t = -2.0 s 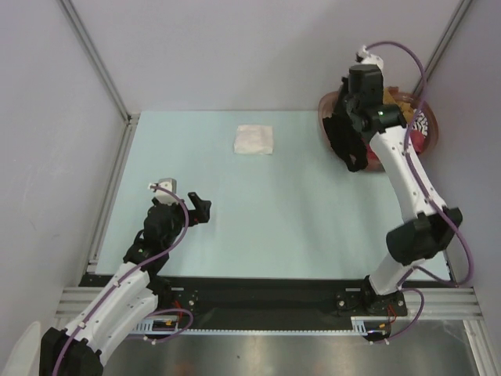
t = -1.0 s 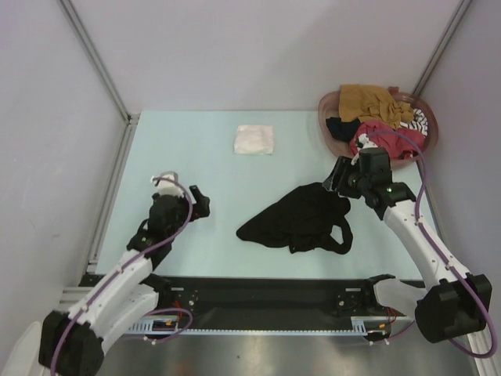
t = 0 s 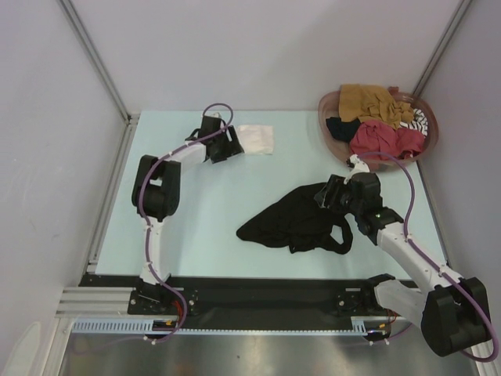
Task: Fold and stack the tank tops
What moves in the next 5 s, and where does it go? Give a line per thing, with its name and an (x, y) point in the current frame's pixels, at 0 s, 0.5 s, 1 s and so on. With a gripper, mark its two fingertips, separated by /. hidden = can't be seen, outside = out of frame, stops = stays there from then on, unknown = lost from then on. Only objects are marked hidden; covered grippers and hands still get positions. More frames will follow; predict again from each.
folded white tank top: (254, 139) (254, 139) (247, 138) (210, 148) (172, 164) (163, 162) (160, 159) stops
left gripper: (232, 127)/(242, 150) (238, 139)/(241, 146) (229, 143)/(230, 145) (193, 157)/(194, 160) (158, 173)/(159, 177) (150, 166)/(153, 169) (146, 155)/(151, 159) (139, 156)/(151, 161) (142, 144)/(153, 148) (167, 139)/(168, 151) (180, 139)/(191, 152)
right gripper: (315, 197)/(323, 207) (313, 199)/(321, 209) (312, 200)/(319, 209) (309, 201)/(318, 211) (306, 202)/(316, 212) (306, 202)/(315, 212) (306, 203)/(315, 213) (307, 204)/(316, 215) (307, 205)/(316, 215) (306, 207)/(316, 216) (314, 213)/(323, 221)

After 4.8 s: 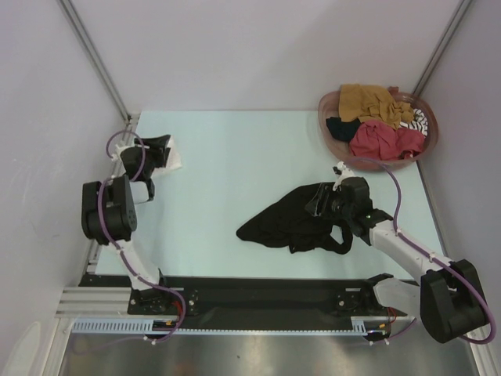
black tank top: (299, 220) (299, 220) (299, 220) (299, 220) (298, 219) (295, 220) (294, 220) (294, 220) (294, 220) (294, 220) (283, 224)
left gripper: (170, 136)/(170, 149) (201, 145)/(232, 160) (218, 183)/(246, 196) (172, 202)/(205, 200) (199, 205)/(227, 211) (226, 213)/(247, 227) (264, 217)/(278, 233) (310, 216)/(318, 224) (334, 219)/(345, 214) (334, 220)/(339, 218) (283, 219)/(285, 221)
right gripper: (305, 208)/(315, 216) (331, 225)/(337, 230) (334, 242)/(340, 249) (334, 242)/(338, 247) (317, 237)/(321, 242) (318, 218)/(325, 229) (324, 208)/(332, 221) (342, 213)/(350, 226) (368, 222)/(375, 236) (376, 224)/(383, 239) (349, 217)/(355, 231)

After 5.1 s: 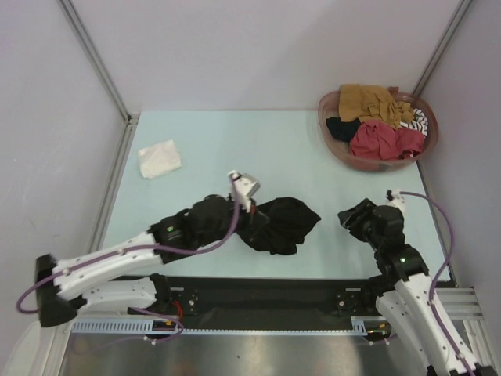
black tank top: (279, 225) (247, 227) (221, 221) (203, 214) (198, 205) (194, 196) (200, 198) (210, 204) (220, 210) stops
left gripper: (265, 219)/(267, 222) (213, 208)/(214, 211) (190, 182)/(191, 186) (186, 163)/(189, 167) (172, 151)/(174, 154) (157, 138)/(159, 142) (168, 142)/(171, 145) (188, 150)/(190, 153) (207, 158)/(209, 161) stops
right gripper: (338, 214)/(344, 227) (295, 229)/(309, 240) (265, 246)/(281, 258) (237, 264)/(253, 275) (241, 235)/(251, 243) (246, 206)/(249, 210) (250, 205)/(253, 210) (254, 213)/(257, 220) (257, 220)/(262, 231) (253, 213)/(256, 224) (259, 221)/(260, 227)

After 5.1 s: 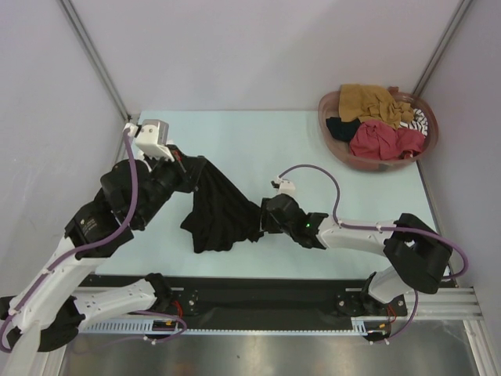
black tank top: (219, 210) (217, 209) (208, 208) (202, 208) (198, 208) (201, 207) (217, 203) (234, 199) (251, 199) (263, 206) (259, 208)
left gripper: (204, 157)/(206, 161) (193, 154)/(195, 158) (179, 154)/(182, 157) (173, 153)/(176, 156) (171, 152)/(174, 155) (171, 152)/(174, 156) (168, 154)/(171, 157) (153, 154)/(155, 157) (154, 157)/(156, 161) (188, 154)/(193, 164) (198, 137)/(215, 165)
right gripper: (260, 222)/(261, 228) (268, 225)/(270, 232) (272, 224)/(279, 233) (260, 228)/(271, 236) (247, 229)/(256, 234) (253, 208)/(255, 212) (293, 176)/(295, 179) (341, 157)/(341, 161) (367, 147)/(367, 151) (339, 150)/(342, 154) (324, 153)/(332, 160)

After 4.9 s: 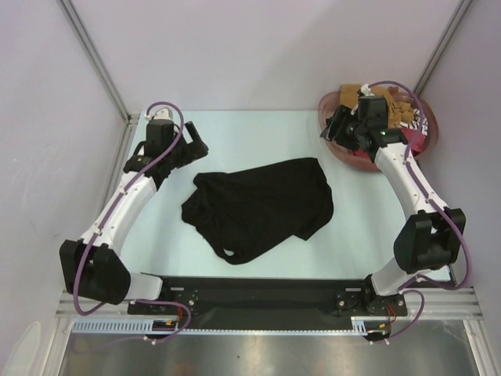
black tank top: (259, 208) (259, 208) (259, 208) (259, 208) (259, 208) (259, 208) (260, 201) (258, 180) (248, 199) (262, 180) (250, 157)
left gripper: (189, 122)/(207, 151) (220, 178)/(239, 204) (231, 195)/(244, 221) (242, 212)/(250, 239) (245, 225)/(247, 238) (247, 229)/(249, 233) (235, 212)/(237, 216) (190, 159)/(190, 163) (136, 162)/(137, 165) (165, 135)/(166, 139) (148, 131)/(149, 135)
right gripper: (321, 136)/(329, 142) (333, 202)/(340, 209) (332, 204)/(337, 210) (331, 205)/(334, 211) (331, 206)/(333, 209) (331, 206)/(333, 209) (338, 191)/(339, 194) (360, 147)/(361, 151) (385, 144)/(386, 148) (354, 118)/(355, 121) (361, 112)/(362, 116)

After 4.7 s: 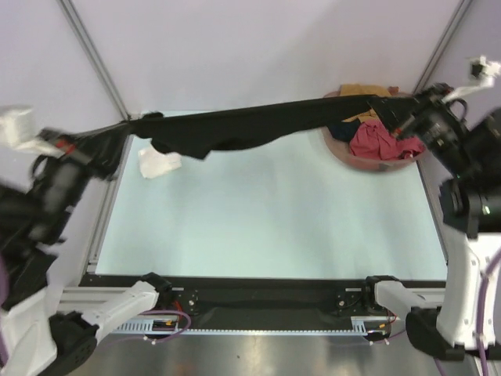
black tank top: (244, 127) (255, 184) (259, 210) (242, 132) (264, 185) (260, 195) (258, 176) (260, 214) (267, 232) (265, 219) (262, 202)
left gripper: (130, 122)/(131, 126) (165, 139)/(165, 143) (183, 143)/(184, 147) (148, 114)/(148, 117) (179, 159)/(180, 162) (190, 144)/(190, 148) (165, 155)/(166, 158) (151, 156)/(152, 159) (204, 171)/(204, 175) (216, 156)/(216, 159) (207, 134)/(217, 153)
right gripper: (369, 99)/(369, 103) (355, 124)/(356, 128) (348, 137)/(349, 141) (365, 116)/(366, 119) (352, 147)/(353, 151) (347, 136)/(348, 140) (360, 149)/(361, 152) (382, 153)/(383, 157) (335, 171)/(335, 174) (319, 147)/(321, 149) (319, 144)/(326, 150)

